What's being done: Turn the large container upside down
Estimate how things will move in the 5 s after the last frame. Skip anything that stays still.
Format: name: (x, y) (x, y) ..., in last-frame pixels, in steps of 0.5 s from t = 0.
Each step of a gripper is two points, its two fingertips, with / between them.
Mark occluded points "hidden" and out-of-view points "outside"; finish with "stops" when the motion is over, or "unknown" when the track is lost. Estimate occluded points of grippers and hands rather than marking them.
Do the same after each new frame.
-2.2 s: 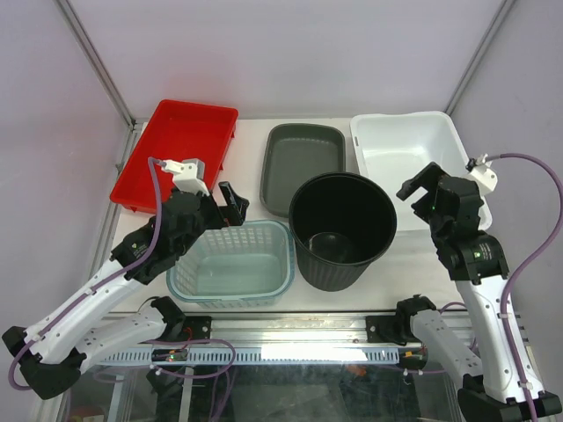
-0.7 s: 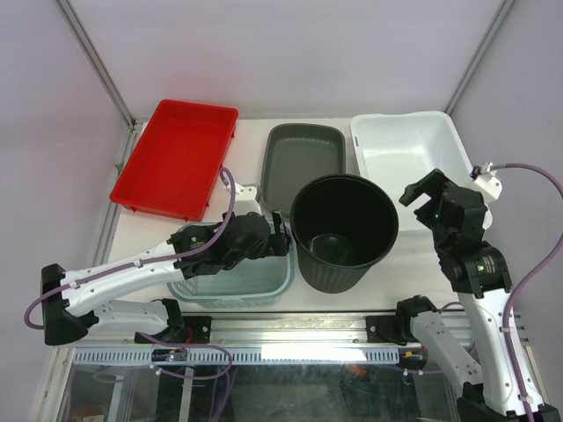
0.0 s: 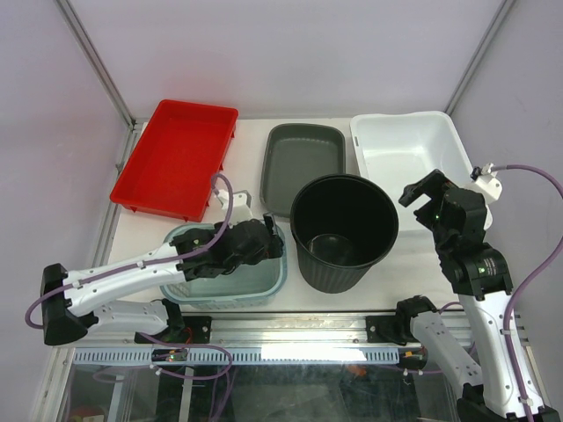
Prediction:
black bucket: (343, 231) (342, 232) (331, 235) (303, 240) (300, 241) (284, 242) (262, 244) (246, 244) (237, 244) (209, 240) (216, 232)
light teal perforated basket: (223, 265) (172, 257) (172, 257) (172, 257) (172, 257) (164, 256) (155, 255) (143, 254) (136, 254) (111, 254) (111, 253)
robot's left gripper: (248, 248)/(280, 243) (194, 249)/(228, 239) (215, 211)/(251, 206) (220, 174)/(257, 170) (265, 160)/(303, 163) (288, 156)/(326, 163) (272, 143)/(310, 144) (270, 148)/(309, 149) (273, 146)/(311, 148) (275, 149)/(313, 151) (309, 149)/(344, 152)
robot's right gripper: (409, 187)/(437, 208) (404, 189)/(432, 209) (383, 201)/(410, 215) (349, 214)/(366, 227) (380, 212)/(409, 225) (355, 224)/(380, 230) (323, 236)/(342, 245) (310, 242)/(332, 251) (280, 264)/(307, 266) (291, 231)/(319, 233) (384, 212)/(415, 223)

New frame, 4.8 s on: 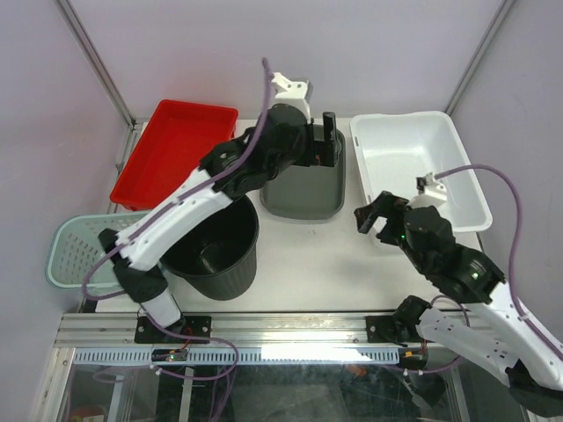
large white tub: (417, 176) (417, 176) (417, 176) (417, 176) (417, 176) (417, 176) (417, 176) (417, 176) (417, 176) (415, 177) (392, 178)
black bucket: (209, 240) (229, 216) (229, 216) (224, 216) (200, 216) (192, 220) stops
light teal perforated basket: (111, 253) (111, 253) (111, 253) (110, 253) (105, 254) stops
robot's left gripper: (301, 143)/(338, 146) (319, 168)/(350, 172) (329, 167)/(365, 178) (284, 139)/(322, 146) (308, 152)/(346, 161) (308, 152)/(347, 161) (320, 153)/(358, 162) (320, 152)/(359, 160) (307, 154)/(346, 161) (308, 162)/(346, 170) (309, 164)/(347, 172)
robot's right gripper: (358, 210)/(388, 218) (416, 219)/(446, 233) (400, 220)/(431, 232) (314, 220)/(343, 224) (251, 227)/(277, 228) (240, 236)/(267, 235) (298, 227)/(325, 229) (360, 209)/(395, 214) (355, 190)/(387, 190) (358, 192)/(368, 192) (351, 176)/(358, 176)

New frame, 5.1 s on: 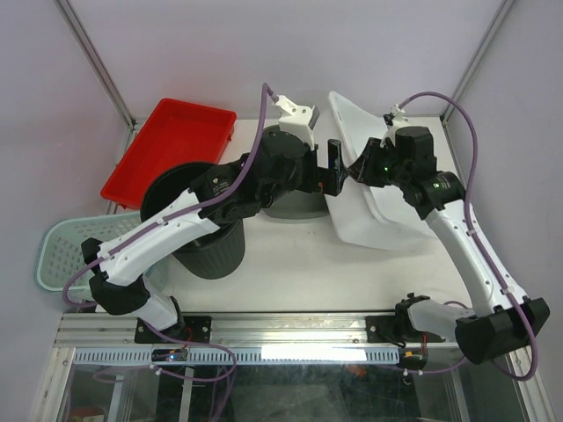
large white tub: (384, 178) (379, 179) (398, 176) (405, 176) (409, 176) (411, 175) (400, 172) (384, 167) (383, 166) (390, 170) (394, 170)
robot's left gripper: (309, 164)/(347, 172) (308, 165)/(346, 173) (310, 169)/(347, 176) (313, 170)/(349, 178) (317, 172)/(353, 180) (319, 173)/(355, 181) (320, 174)/(356, 182) (320, 174)/(356, 182) (322, 176)/(357, 184) (343, 199)/(375, 209) (349, 203)/(380, 213)
robot's right gripper: (349, 170)/(356, 171) (379, 160)/(384, 163) (420, 156)/(420, 161) (433, 159)/(432, 164) (436, 157)/(435, 162) (445, 155)/(440, 161) (422, 149)/(414, 155) (414, 143)/(405, 148) (407, 142)/(399, 148) (425, 147)/(417, 154) (418, 143)/(411, 163)

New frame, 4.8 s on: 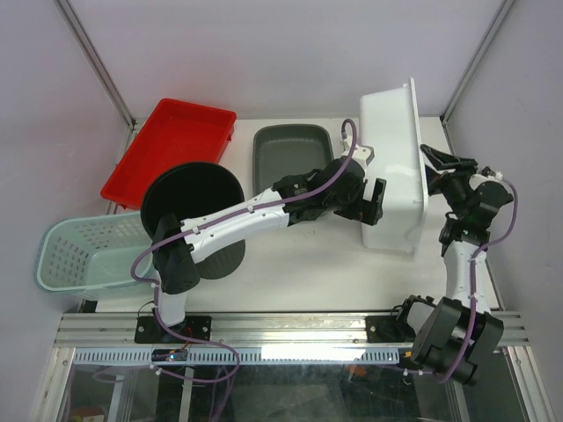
large white tub: (393, 170) (394, 170) (394, 170) (396, 170) (399, 170) (401, 169) (392, 166) (384, 163) (386, 161) (392, 158) (400, 171)
robot's left gripper: (349, 203)/(380, 213) (352, 204)/(383, 214) (354, 208)/(385, 219) (356, 209)/(385, 221) (356, 215)/(386, 226) (355, 214)/(384, 226) (347, 205)/(377, 216) (346, 201)/(377, 213) (348, 199)/(379, 212) (358, 205)/(387, 219) (361, 205)/(389, 219)
robot's right gripper: (422, 145)/(412, 157) (420, 147)/(430, 166) (419, 164)/(438, 176) (421, 167)/(434, 171) (430, 170)/(431, 170) (429, 171)/(431, 171) (416, 167)/(418, 168) (419, 163)/(421, 165) (427, 164)/(428, 166) (442, 171)/(444, 173) (453, 182)/(467, 195)

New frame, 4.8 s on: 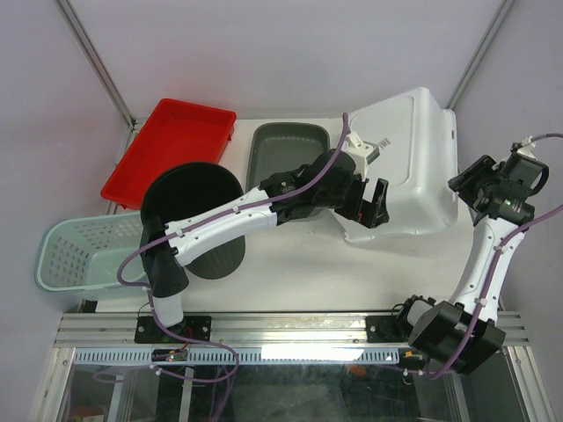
large white tub: (400, 166) (400, 181) (400, 187) (404, 184) (418, 177) (427, 174) (427, 172) (427, 158) stops
robot's left gripper: (359, 205)/(388, 219) (360, 206)/(389, 220) (340, 181)/(368, 197) (323, 168)/(351, 185) (323, 174)/(351, 191) (331, 179)/(360, 195) (331, 188)/(360, 204) (332, 198)/(363, 212) (328, 201)/(359, 215) (321, 204)/(352, 218) (316, 208)/(347, 220)
robot's right gripper: (451, 181)/(462, 191) (449, 179)/(465, 192) (377, 191)/(392, 196) (313, 226)/(333, 227) (368, 201)/(388, 210) (383, 213)/(403, 225) (407, 214)/(423, 227) (409, 186)/(424, 197) (421, 205)/(430, 213) (407, 196)/(410, 199) (366, 178)/(368, 180)

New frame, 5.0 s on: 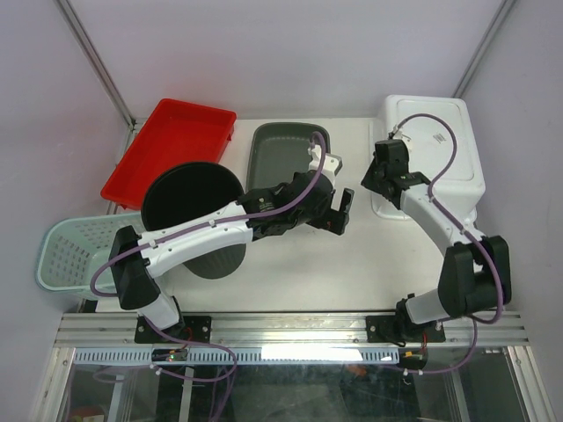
dark grey tray: (289, 170) (289, 170) (289, 170) (289, 170) (289, 170) (289, 170) (289, 170) (302, 184) (311, 191) (311, 190) (308, 185)
robot's left gripper: (315, 208)/(347, 220) (320, 214)/(351, 227) (322, 200)/(353, 210) (312, 191)/(333, 196) (322, 189)/(347, 197) (324, 157)/(360, 169) (296, 151)/(332, 163) (292, 170)/(327, 182) (296, 172)/(331, 184) (286, 174)/(320, 184) (283, 176)/(317, 185)
robot's right gripper: (367, 179)/(370, 180) (397, 177)/(399, 178) (387, 180)/(405, 188) (404, 213)/(425, 226) (408, 213)/(429, 227) (387, 206)/(406, 216) (298, 202)/(317, 202) (316, 214)/(336, 216) (287, 228)/(307, 223) (275, 239)/(282, 235) (292, 217)/(294, 216)

